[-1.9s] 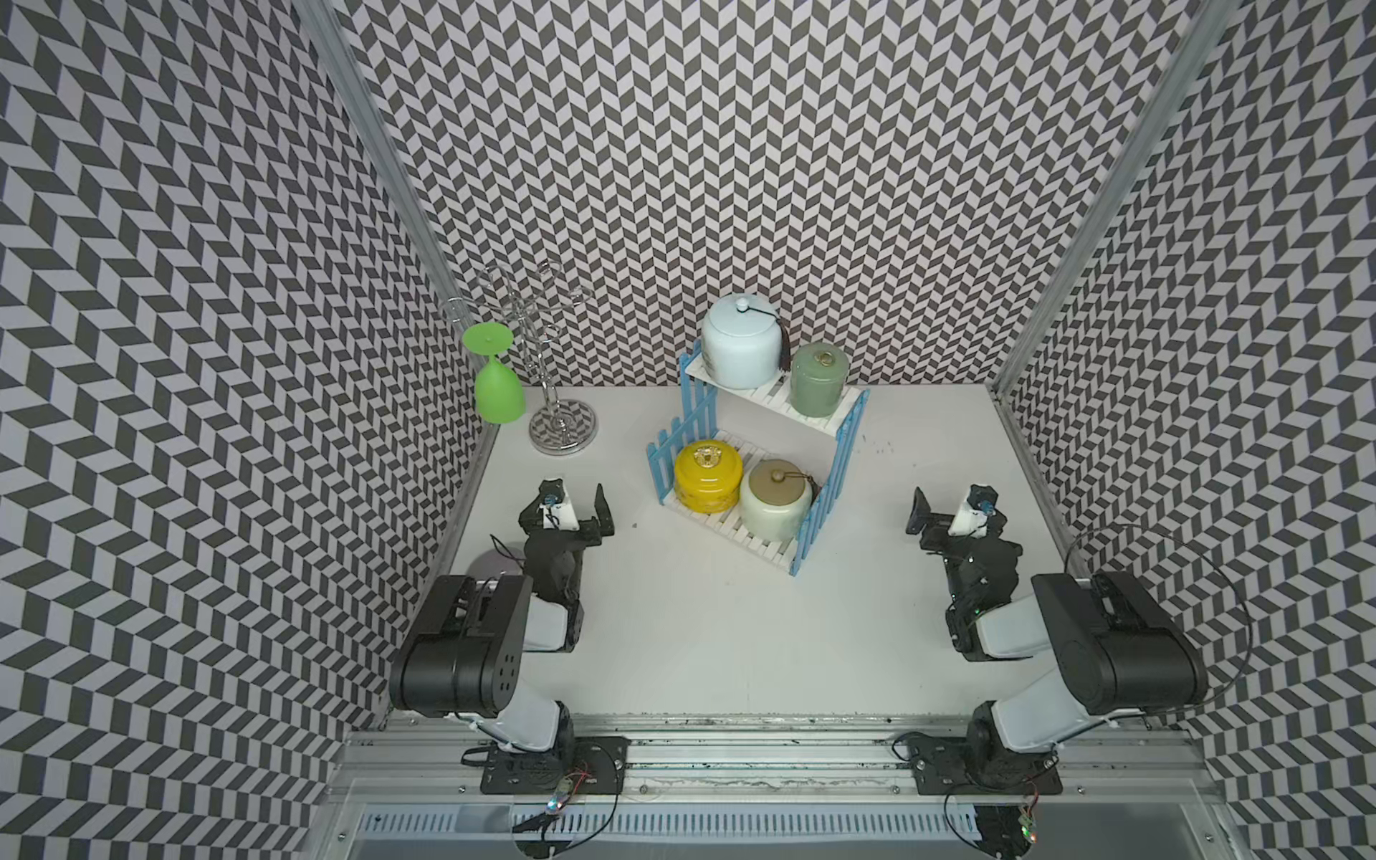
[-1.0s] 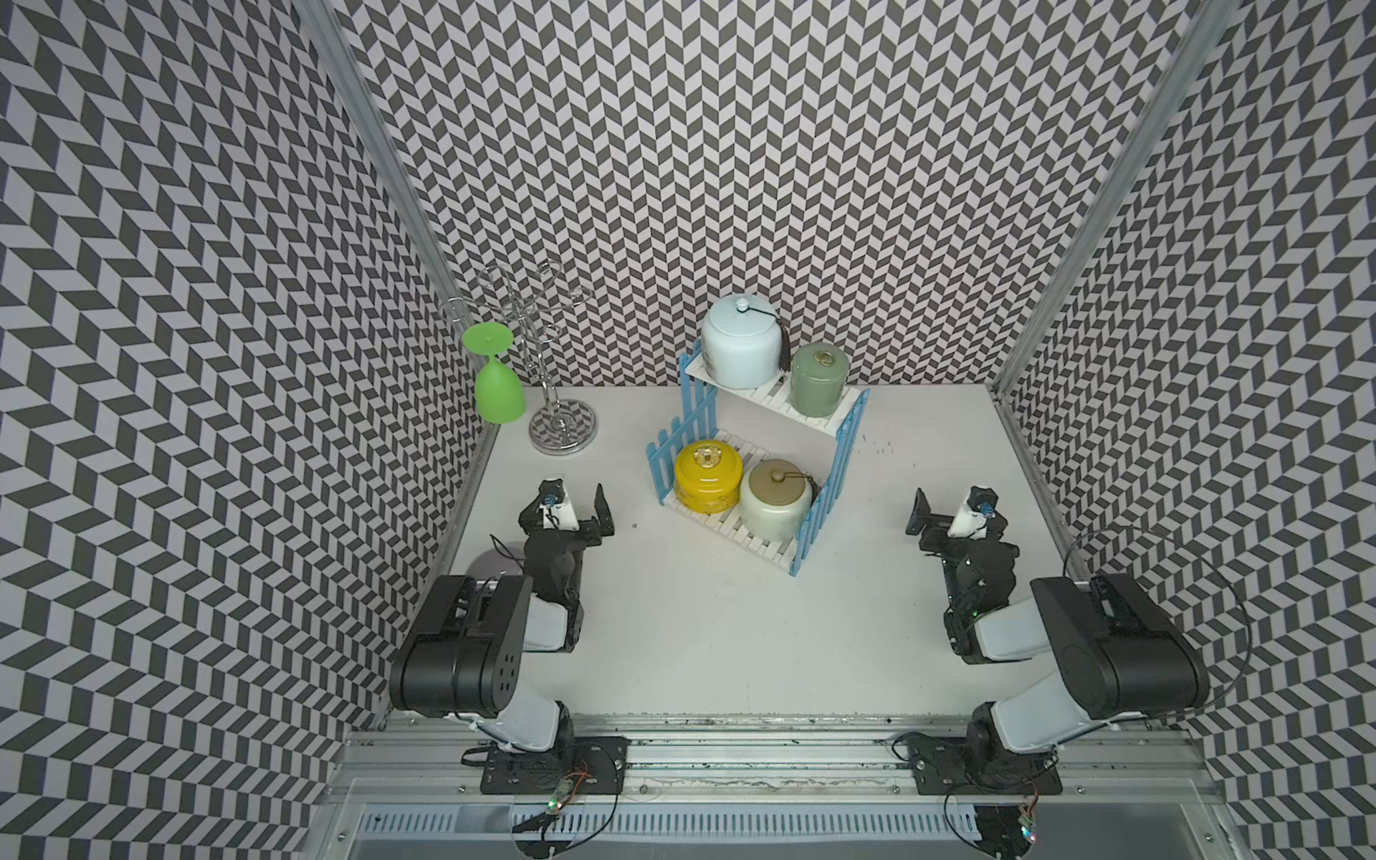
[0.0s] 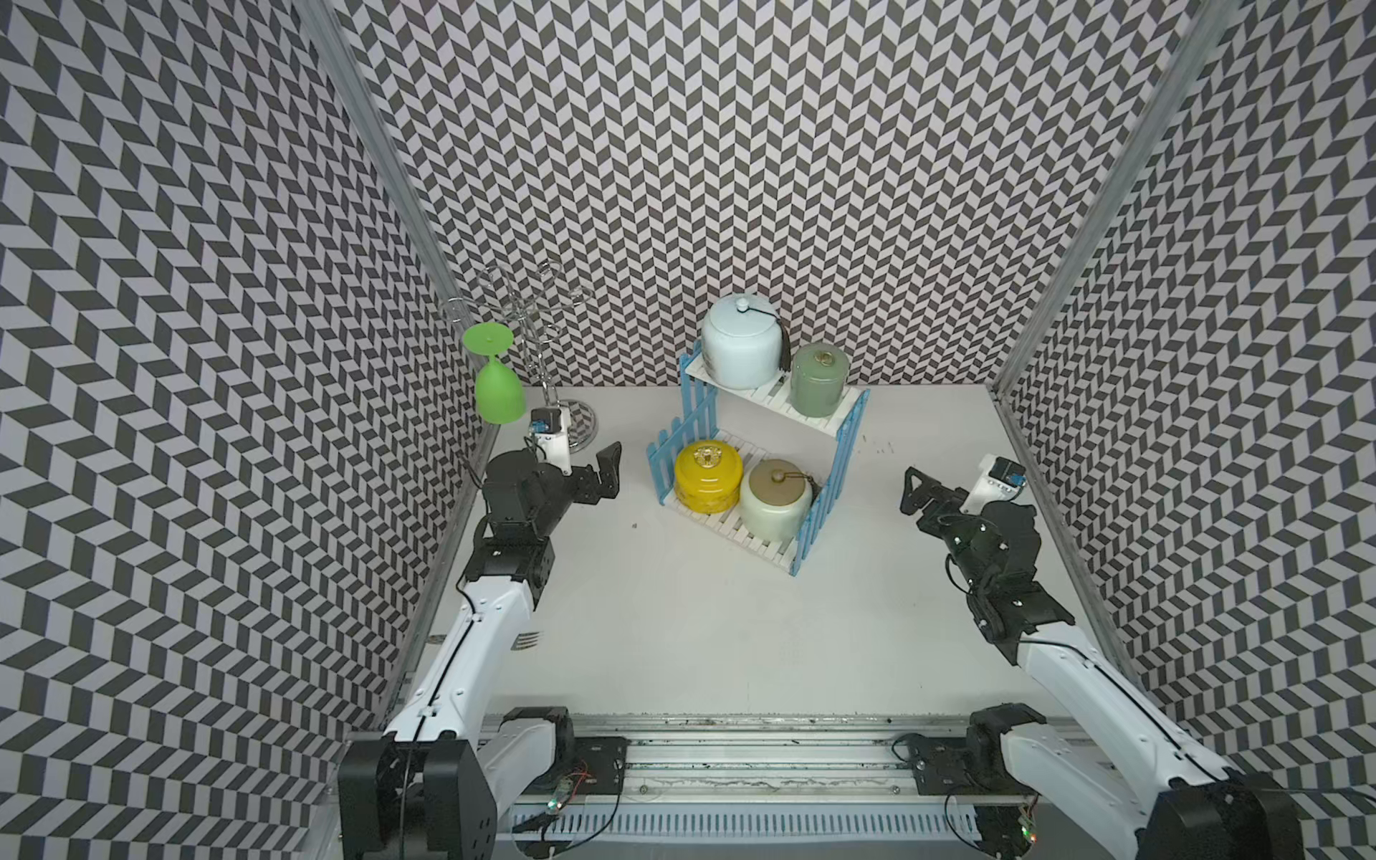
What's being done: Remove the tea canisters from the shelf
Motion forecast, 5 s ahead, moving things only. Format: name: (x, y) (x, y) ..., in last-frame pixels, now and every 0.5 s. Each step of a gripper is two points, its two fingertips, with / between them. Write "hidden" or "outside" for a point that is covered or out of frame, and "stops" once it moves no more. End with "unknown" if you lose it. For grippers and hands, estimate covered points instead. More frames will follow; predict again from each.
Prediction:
blue and white shelf: (761, 456) (761, 456) (761, 456) (761, 456) (761, 454) (764, 444) (769, 432) (774, 424) stops
green canister: (817, 381) (817, 381) (817, 381) (817, 381) (819, 377) (822, 363) (823, 350) (826, 340) stops
cream canister with brown lid: (776, 499) (776, 499) (776, 499) (776, 499) (778, 497) (784, 487) (790, 475) (798, 467) stops
robot's left gripper: (562, 441)/(616, 445) (561, 476)/(611, 484) (578, 474)/(628, 485) (589, 475)/(639, 488) (590, 475)/(640, 488) (595, 475)/(645, 490) (598, 475)/(647, 491) stops
robot's right gripper: (908, 470)/(953, 489) (848, 502)/(887, 504) (790, 544)/(833, 535) (785, 543)/(833, 539) (793, 536)/(834, 534) (815, 518)/(843, 518) (829, 499)/(848, 500) (840, 487)/(850, 488) (845, 481)/(853, 481) (837, 477)/(867, 478) (857, 447)/(907, 447)

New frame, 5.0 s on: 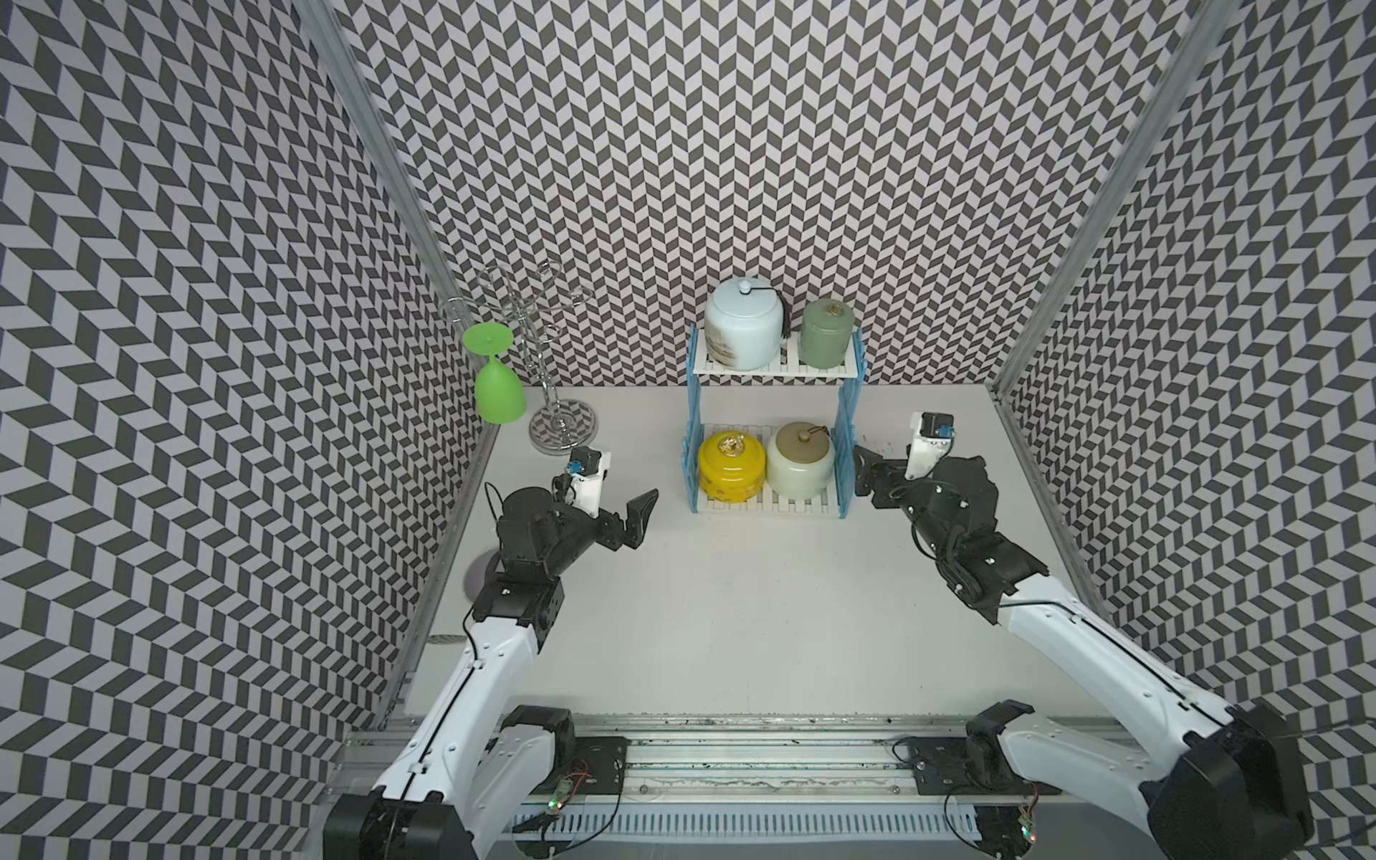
green canister: (828, 333) (828, 333) (828, 333) (828, 333) (828, 333) (827, 333) (827, 337) (850, 354) (883, 405) (906, 485) (909, 542)
robot's left gripper: (608, 471)/(657, 493) (602, 452)/(654, 477) (610, 483)/(658, 515) stops
robot's right gripper: (857, 447)/(907, 447) (848, 393)/(904, 388) (819, 357)/(876, 344) (818, 336)/(874, 325) (804, 312)/(858, 301) (801, 319)/(846, 310) (803, 319)/(847, 311) (825, 335)/(872, 328) (857, 389)/(904, 383) (882, 468)/(929, 466) (888, 523)/(932, 528)

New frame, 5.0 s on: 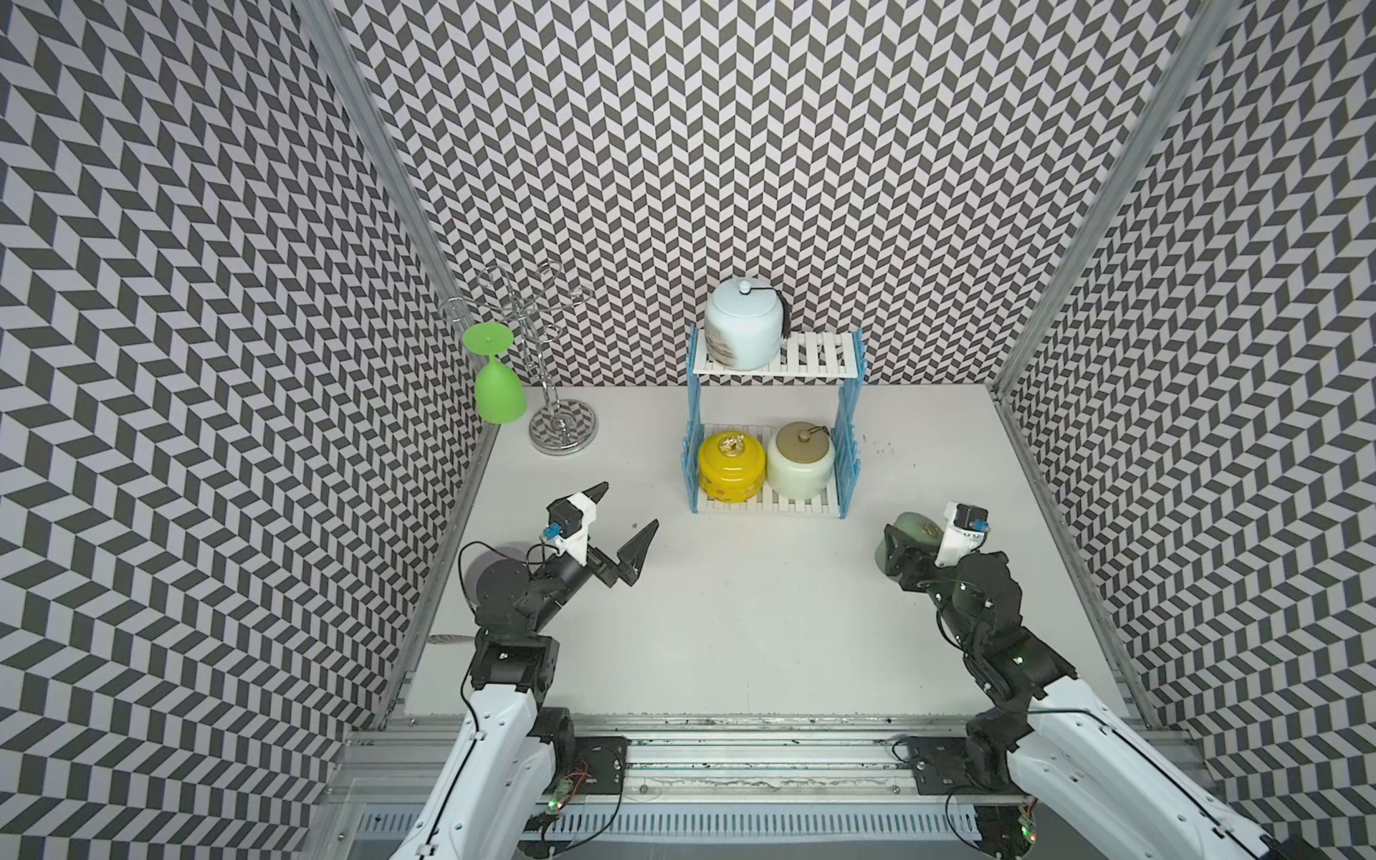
green canister: (909, 546) (918, 577) (919, 581) (916, 580) (912, 590) stops
robot's left gripper: (607, 484)/(655, 521) (606, 486)/(655, 522) (606, 485)/(655, 522) (607, 486)/(655, 522) (608, 486)/(656, 523) (604, 480)/(653, 515) (613, 427)/(664, 463) (645, 337)/(694, 372) (686, 260)/(734, 296) (724, 265)/(764, 294) (732, 255)/(760, 275)
robot's right gripper: (889, 527)/(933, 532) (903, 557)/(947, 571) (902, 559)/(945, 573) (901, 558)/(945, 573) (896, 547)/(948, 565) (896, 540)/(948, 554) (905, 494)/(963, 499) (911, 488)/(974, 481) (905, 511)/(968, 499) stops

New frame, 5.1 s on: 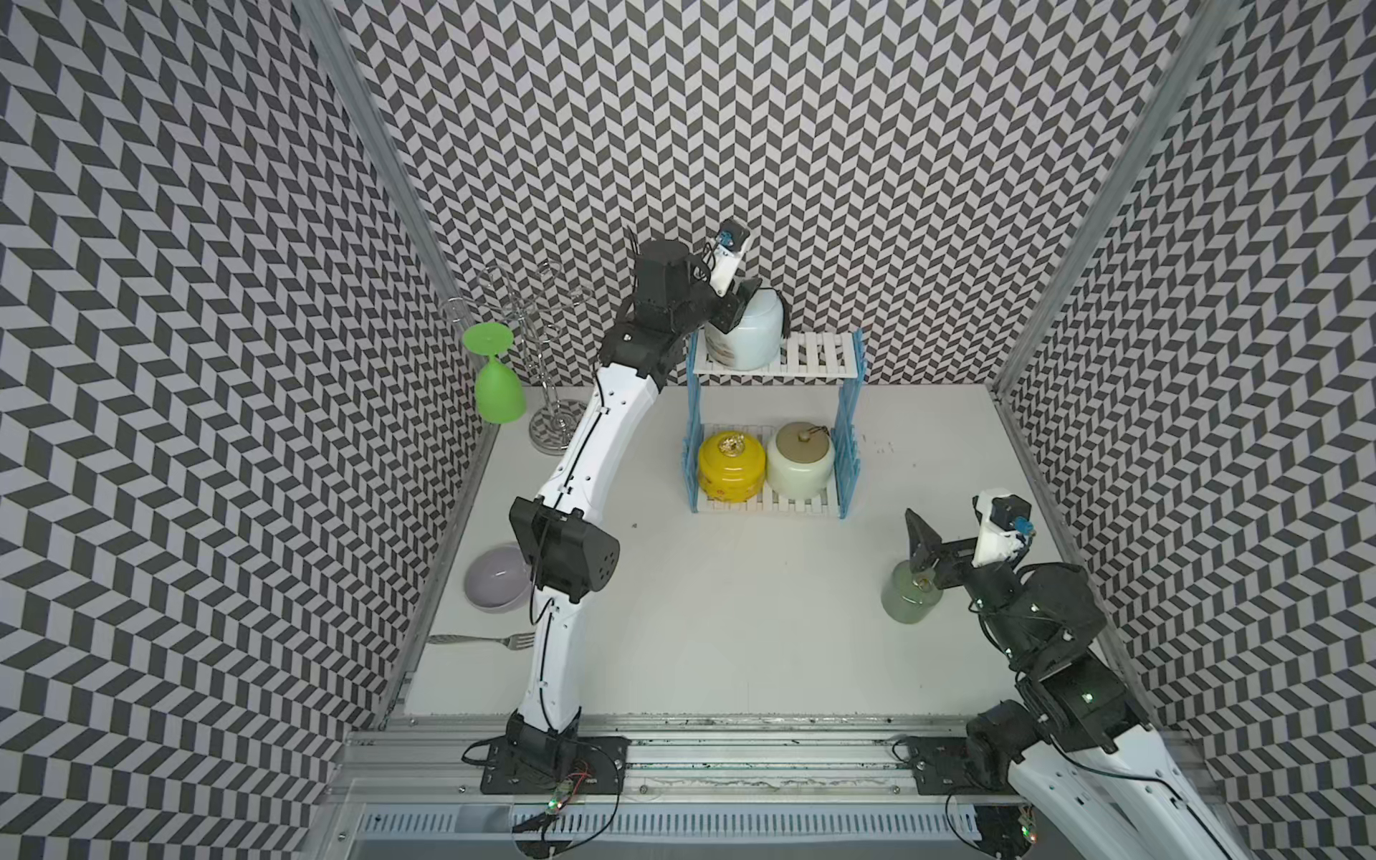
light blue canister: (744, 322) (744, 322) (744, 322) (744, 324) (744, 332) (744, 333) (744, 333) (744, 333) (742, 330) (741, 329) (745, 367)
robot's left gripper: (735, 261)/(759, 280) (743, 270)/(758, 282) (748, 274)/(755, 281) (749, 271)/(756, 277) (748, 278)/(756, 284) (741, 273)/(757, 286) (741, 270)/(759, 285) (751, 280)/(759, 286) (750, 275)/(759, 281) (748, 256)/(757, 263) (755, 290)/(764, 299)

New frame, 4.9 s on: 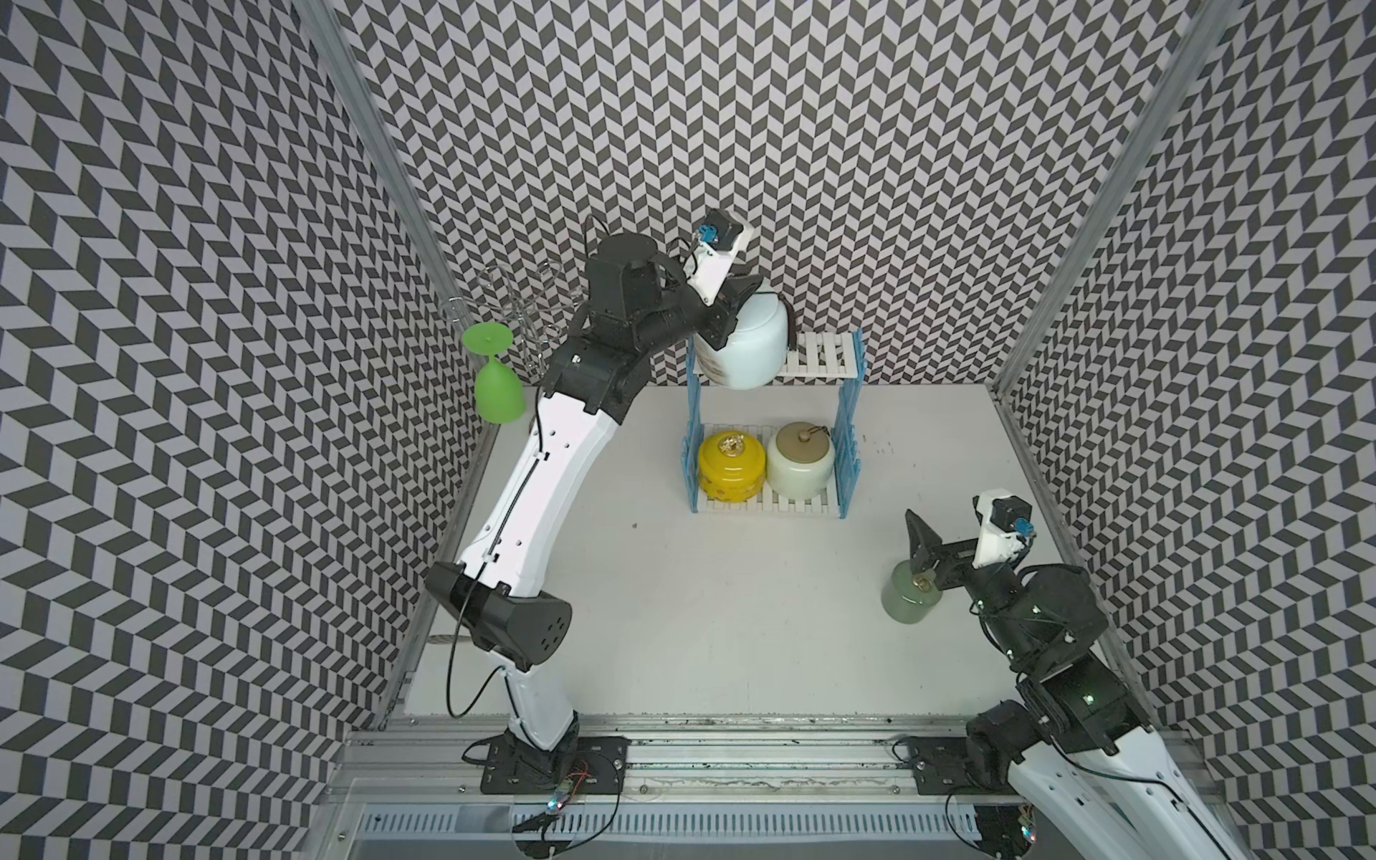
light blue canister: (744, 340) (750, 443) (768, 520) (789, 559) (802, 576) (813, 582) stops
robot's left gripper: (751, 269)/(760, 277) (763, 377)/(770, 387) (782, 471)/(787, 482) (800, 520)/(804, 531) (823, 540)/(826, 551) (834, 545)/(838, 556) (843, 554)/(848, 564) (846, 552)/(850, 562) (840, 516)/(861, 564) (801, 515)/(827, 572) (719, 482)/(756, 540)
robot's right gripper: (907, 512)/(970, 500) (910, 511)/(973, 499) (915, 509)/(980, 499) (922, 508)/(988, 499) (924, 509)/(990, 500) (924, 510)/(989, 501) (924, 511)/(990, 501) (924, 511)/(990, 501) (923, 511)/(989, 501) (904, 514)/(966, 500) (876, 500)/(931, 481)

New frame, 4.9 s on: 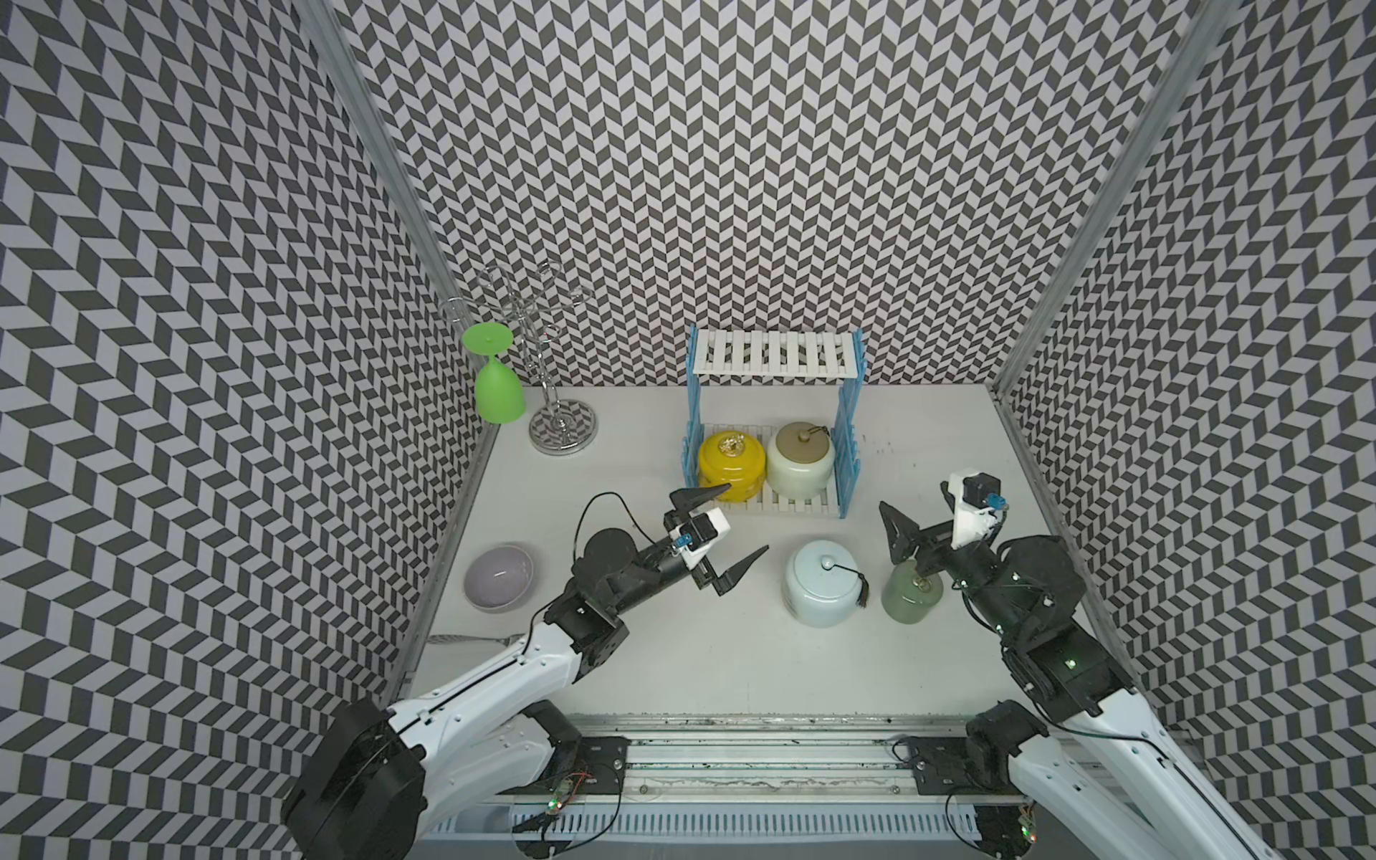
cream canister with brown lid: (800, 460) (800, 460) (800, 460) (800, 460) (800, 460) (800, 460) (800, 460) (801, 464) (798, 477) (791, 468) (775, 475)
robot's left gripper: (730, 486)/(766, 545) (640, 469)/(690, 514) (569, 479)/(629, 504) (557, 485)/(618, 503) stops
robot's right gripper: (880, 505)/(937, 486) (846, 484)/(899, 465) (817, 469)/(868, 453) (790, 435)/(838, 426) (786, 425)/(830, 422) (787, 428)/(827, 428) (794, 418)/(815, 418) (794, 419)/(803, 419) (790, 434)/(799, 433) (786, 420)/(796, 417) (766, 428)/(776, 425)

